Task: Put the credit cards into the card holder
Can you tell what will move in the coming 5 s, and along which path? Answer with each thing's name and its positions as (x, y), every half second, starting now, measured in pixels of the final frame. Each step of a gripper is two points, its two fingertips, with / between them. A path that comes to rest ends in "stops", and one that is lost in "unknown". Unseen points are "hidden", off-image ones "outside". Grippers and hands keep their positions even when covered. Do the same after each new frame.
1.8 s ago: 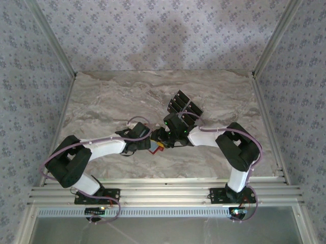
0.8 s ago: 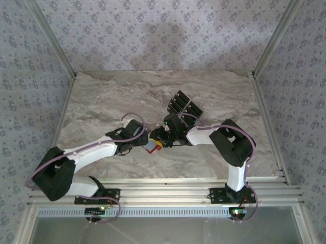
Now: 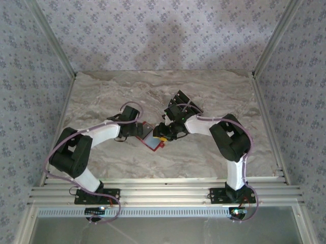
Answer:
black credit card: (145, 131) (144, 136) (144, 139) (144, 139) (144, 139) (144, 139) (144, 139) (144, 139) (144, 139) hidden hidden
robot's left gripper: (121, 131)/(138, 130) (121, 138)/(137, 137) (120, 146)/(138, 142) (118, 141)/(135, 137) (119, 141)/(137, 138) (120, 142)/(137, 138) (120, 143)/(137, 140) (125, 145)/(142, 143) (129, 146)/(145, 145) (134, 141)/(151, 141) (131, 142)/(148, 142)
robot's right gripper: (155, 136)/(161, 138) (156, 136)/(162, 136) (157, 128)/(164, 128) (153, 136)/(160, 135) (153, 132)/(161, 131) (153, 135)/(160, 135) (150, 136)/(157, 135) stops

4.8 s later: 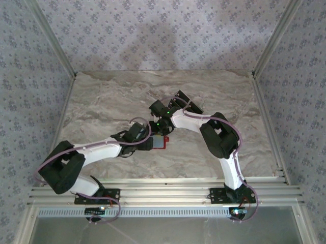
black credit card: hidden hidden hidden hidden hidden hidden hidden (144, 136) (142, 138) (141, 138) (138, 143)
robot's left gripper: (133, 141)/(149, 142) (131, 142)/(148, 143) (131, 142)/(148, 143) (131, 142)/(148, 143) (131, 142)/(148, 143) (131, 142)/(148, 143) (131, 140)/(148, 140) (117, 139)/(134, 135) (117, 142)/(134, 139) (117, 142)/(134, 139) (114, 142)/(131, 137)
robot's right gripper: (149, 134)/(156, 134) (151, 134)/(158, 135) (152, 137)/(159, 138) (151, 136)/(158, 138) (151, 137)/(158, 139) (153, 138)/(159, 140) (152, 136)/(159, 139) (150, 134)/(157, 137) (146, 132)/(153, 135) (140, 131)/(147, 134) (135, 131)/(142, 133)

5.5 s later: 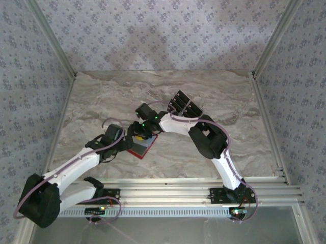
red card holder: (142, 143) (141, 144) (141, 144) (141, 144) (142, 143) (148, 140) stops
black credit card: (137, 148) (138, 149) (138, 149) (138, 149) (138, 149) (142, 142) stops
robot's left gripper: (112, 146)/(128, 140) (104, 147)/(121, 141) (107, 149)/(123, 141) (112, 152)/(128, 145) (114, 153)/(130, 147) (118, 140)/(135, 136) (119, 135)/(136, 131) (119, 142)/(136, 139) (120, 145)/(137, 142) stops
robot's right gripper: (129, 136)/(136, 138) (126, 138)/(133, 140) (139, 132)/(146, 133) (145, 136)/(152, 135) (148, 136)/(155, 136) (155, 141)/(162, 142) (157, 140)/(165, 141) (154, 138)/(162, 138) (153, 140)/(160, 141) (149, 142)/(156, 142) (145, 139)/(153, 140)

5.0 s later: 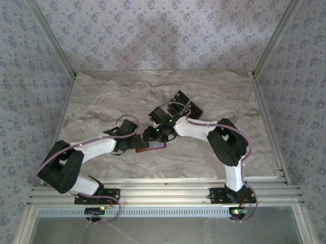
black credit card: (172, 110) (172, 110) (172, 110) hidden (172, 110) (172, 110) (172, 109) (171, 109) (171, 104) (165, 113) (155, 127)
robot's left gripper: (120, 145)/(137, 142) (116, 144)/(133, 139) (107, 145)/(124, 137) (110, 146)/(127, 139) (116, 140)/(133, 135) (117, 139)/(134, 135) (117, 139)/(134, 135) (117, 139)/(134, 135) (118, 138)/(136, 134) (123, 141)/(141, 140) (119, 147)/(136, 146)
robot's right gripper: (146, 139)/(153, 140) (140, 136)/(148, 137) (136, 139)/(143, 140) (144, 120)/(151, 121) (174, 114)/(180, 112) (175, 112)/(180, 109) (174, 111)/(178, 109) (175, 111)/(176, 110) (175, 109)/(175, 109) (169, 110)/(169, 110) (158, 131)/(158, 131)

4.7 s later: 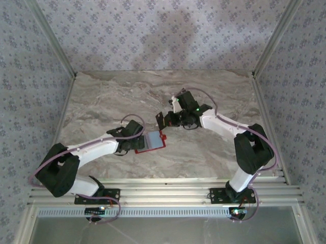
black credit card: (160, 121) (151, 132) (149, 136) (149, 138) (149, 138) (149, 139) stops
robot's left gripper: (121, 143)/(139, 142) (118, 148)/(135, 146) stops
robot's right gripper: (164, 123)/(165, 123) (155, 133)/(156, 133) (153, 138)/(154, 138) (154, 140)/(154, 140) (153, 139)/(153, 139) (153, 141)/(153, 141) stops

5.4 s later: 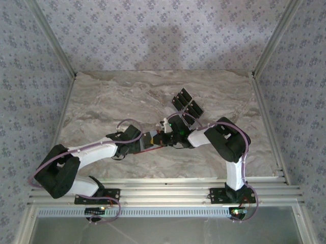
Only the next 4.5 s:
black credit card: (147, 140) (145, 141) (145, 141) (145, 141) (143, 141) (141, 142) stops
robot's left gripper: (117, 148)/(134, 146) (117, 148)/(134, 146) (112, 145)/(129, 140) (110, 150)/(127, 144) (110, 152)/(127, 147) (111, 152)/(128, 147) (110, 152)/(127, 147) (108, 150)/(126, 145) (122, 139)/(140, 135) (127, 141)/(144, 138)
robot's right gripper: (152, 142)/(152, 142) (148, 143)/(150, 143) (147, 137)/(153, 137) (150, 137)/(150, 137) (150, 140)/(150, 140) (147, 141)/(147, 141) (144, 142)/(145, 141) (150, 137)/(152, 137) (153, 139)/(154, 139) (153, 139)/(154, 139)

